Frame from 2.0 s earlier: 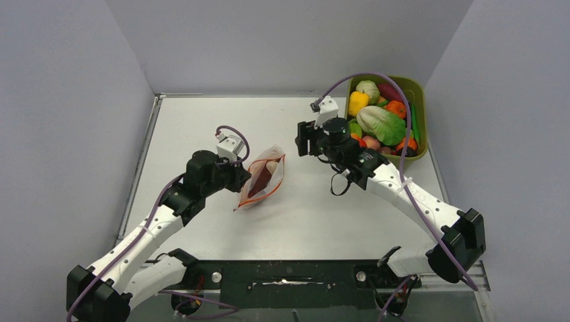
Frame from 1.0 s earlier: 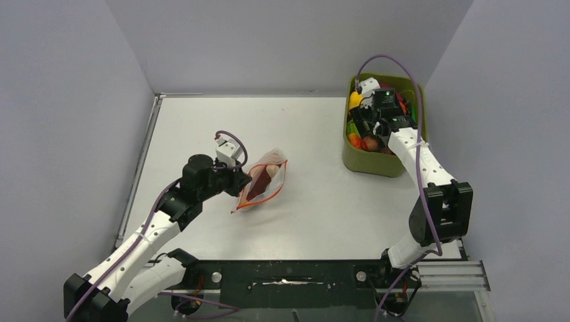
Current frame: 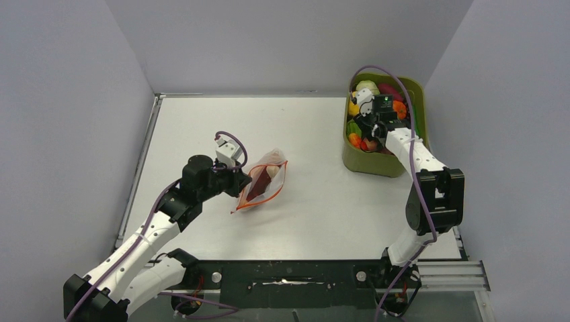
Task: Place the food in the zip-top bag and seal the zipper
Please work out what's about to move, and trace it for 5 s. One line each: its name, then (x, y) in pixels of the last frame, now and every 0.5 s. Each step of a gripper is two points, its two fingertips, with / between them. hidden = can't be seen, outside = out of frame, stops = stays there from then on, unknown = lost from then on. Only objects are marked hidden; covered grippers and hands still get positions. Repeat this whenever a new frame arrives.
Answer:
clear zip-top bag with orange zipper: (263, 181) (263, 181) (263, 181) (263, 181) (267, 176) (271, 170) (274, 179) (274, 183) (274, 183) (262, 194) (258, 196)
green and white toy cabbage: (381, 125) (383, 122) (389, 114) (359, 124) (339, 151) (315, 188) (288, 204) (283, 203) (284, 195) (286, 198) (287, 199)
robot's left gripper: (251, 178)/(251, 178) (251, 178)/(251, 178) (250, 178)/(250, 178) (251, 178)/(251, 178) (256, 171)/(256, 171) (263, 162)/(263, 162) (268, 174)/(268, 174) (271, 184)/(271, 184) (273, 192)/(273, 192) (275, 194)/(275, 194) (274, 186)/(274, 186)
robot's right gripper: (372, 130)/(384, 121) (374, 127)/(383, 121) (378, 116)/(387, 112) (362, 123)/(370, 120) (343, 149)/(348, 146) (317, 188)/(320, 188) (290, 200)/(293, 201) (284, 198)/(287, 200) (287, 192)/(291, 194) (280, 183)/(289, 187) (286, 177)/(301, 177)

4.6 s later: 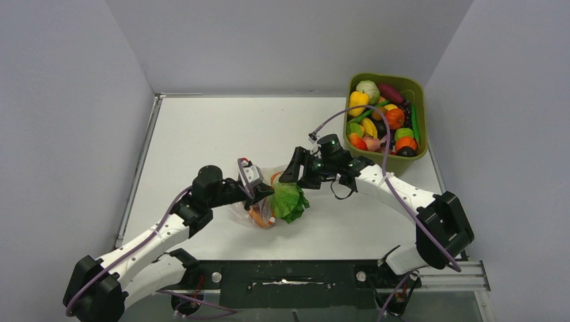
green and white toy cabbage: (286, 198) (287, 199) (286, 194) (286, 191) (283, 191) (279, 192) (274, 189) (271, 189) (269, 189) (273, 191) (275, 190)
robot's left gripper: (275, 191)/(275, 191) (274, 184)/(274, 184) (273, 179)/(273, 179) (273, 175)/(273, 175) (272, 175)/(272, 175) (277, 185)/(277, 185) (280, 190)/(280, 190) (281, 192)/(281, 192) (281, 195)/(281, 195) (276, 184)/(276, 184) (268, 175)/(268, 175)
robot's right gripper: (280, 181)/(293, 185) (292, 179)/(308, 175) (296, 210)/(310, 186) (292, 208)/(304, 181) (291, 196)/(297, 186) (285, 190)/(285, 190) (283, 185)/(283, 184) (278, 185)/(279, 185) (279, 182)/(279, 182) (283, 173)/(293, 169) (300, 180)/(306, 180)

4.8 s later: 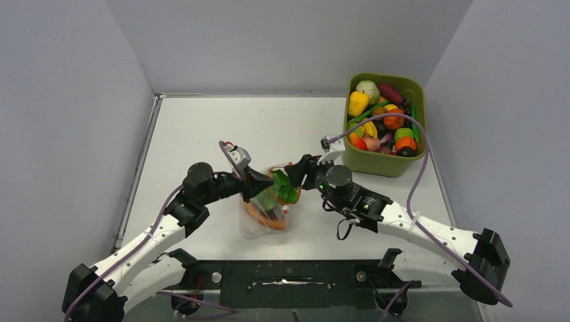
clear zip-top bag with orange zipper: (267, 200) (270, 197) (272, 194) (275, 191) (273, 188) (258, 183) (248, 181) (251, 181) stops
green and white toy cabbage: (275, 191) (275, 190) (275, 188) (275, 186) (273, 184) (258, 181) (250, 179) stops
robot's left gripper: (274, 180)/(274, 180) (267, 175)/(267, 175) (268, 174)/(268, 174) (268, 175)/(268, 175) (265, 174)/(265, 174) (255, 148)/(255, 148) (255, 171)/(255, 171) (257, 166)/(262, 169) (258, 173)/(263, 175) (259, 174)/(259, 174) (254, 170)/(254, 170)
robot's right gripper: (286, 167)/(298, 165) (307, 183)/(312, 183) (301, 185)/(304, 185) (298, 191)/(299, 191) (292, 172)/(292, 172) (278, 154)/(278, 154) (274, 174)/(274, 174) (277, 172)/(277, 172) (276, 172)/(276, 172) (279, 177)/(279, 177) (274, 178)/(284, 180)

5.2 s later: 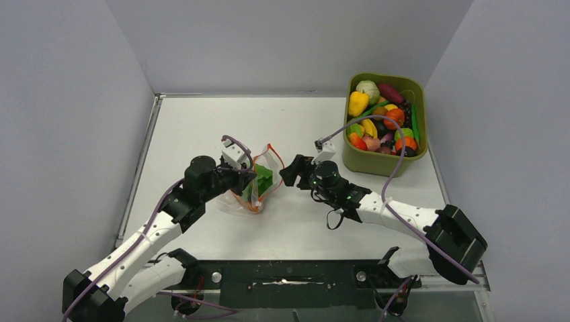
small orange toy pumpkin: (394, 118) (394, 118) (394, 118) hidden (394, 118) hidden hidden hidden (334, 141) (315, 150) (300, 160)
robot's left gripper: (256, 174)/(256, 174) (260, 187)/(260, 187) (258, 189)/(258, 189) (258, 188)/(258, 188) (256, 186)/(256, 186) (255, 186)/(255, 186) (251, 183)/(251, 183) (251, 182)/(251, 182) (252, 177)/(252, 177) stops
robot's right gripper: (282, 171)/(298, 171) (325, 141)/(346, 142) (361, 129)/(378, 129) (383, 122)/(408, 123) (384, 122)/(409, 123) (387, 122)/(403, 122) (389, 115)/(404, 115) (366, 126)/(381, 125) (335, 147)/(349, 142) (290, 171)/(300, 163) (273, 183)/(283, 175)

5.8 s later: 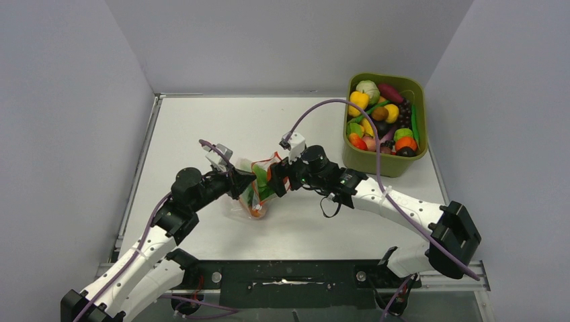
clear zip-top bag with orange zipper: (257, 187) (259, 187) (260, 186) (261, 186) (262, 184) (265, 179) (268, 173) (271, 168) (273, 164) (264, 171) (259, 179)
green and white toy cabbage: (256, 181) (257, 181) (258, 182) (260, 182) (262, 182) (265, 179) (267, 176) (270, 172) (271, 170) (263, 173) (258, 177)
small orange toy pumpkin: (277, 174) (278, 174) (278, 173) (277, 171) (276, 169) (276, 161) (276, 153) (276, 146) (276, 140) (267, 151) (264, 160)
robot's left gripper: (255, 175)/(255, 175) (255, 176)/(255, 176) (256, 176)/(256, 176) (256, 176)/(256, 176) (256, 174)/(256, 174) (257, 159)/(257, 159) (265, 145)/(265, 145) (266, 152)/(266, 152) (256, 151)/(256, 151) (250, 161)/(250, 161) (256, 177)/(256, 177)
robot's right gripper: (269, 183)/(286, 170) (289, 167)/(295, 163) (290, 175)/(295, 172) (288, 175)/(291, 174) (287, 163)/(287, 163) (282, 150)/(282, 150) (292, 136)/(292, 136) (284, 138)/(284, 138) (278, 143)/(278, 143) (269, 154)/(269, 154) (273, 161)/(279, 159)

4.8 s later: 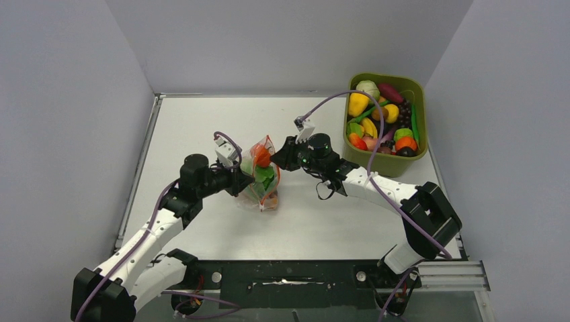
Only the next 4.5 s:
clear zip-top bag with orange zipper: (259, 175) (258, 182) (259, 184) stops
small orange toy pumpkin: (262, 157) (267, 164) (268, 168) (269, 170) stops
red-orange toy mango: (357, 141) (357, 141) hidden (357, 141) (357, 141) (360, 141) (361, 141) (363, 140) (367, 136) (351, 132)
robot's right gripper: (270, 158)/(272, 158) (281, 155)/(296, 150) (318, 131)/(333, 127) (364, 123)/(379, 122) (356, 128)/(370, 127) (349, 136)/(365, 135) (356, 137)/(363, 137) (360, 133)/(366, 132) (365, 128)/(372, 128) (349, 125)/(357, 124)

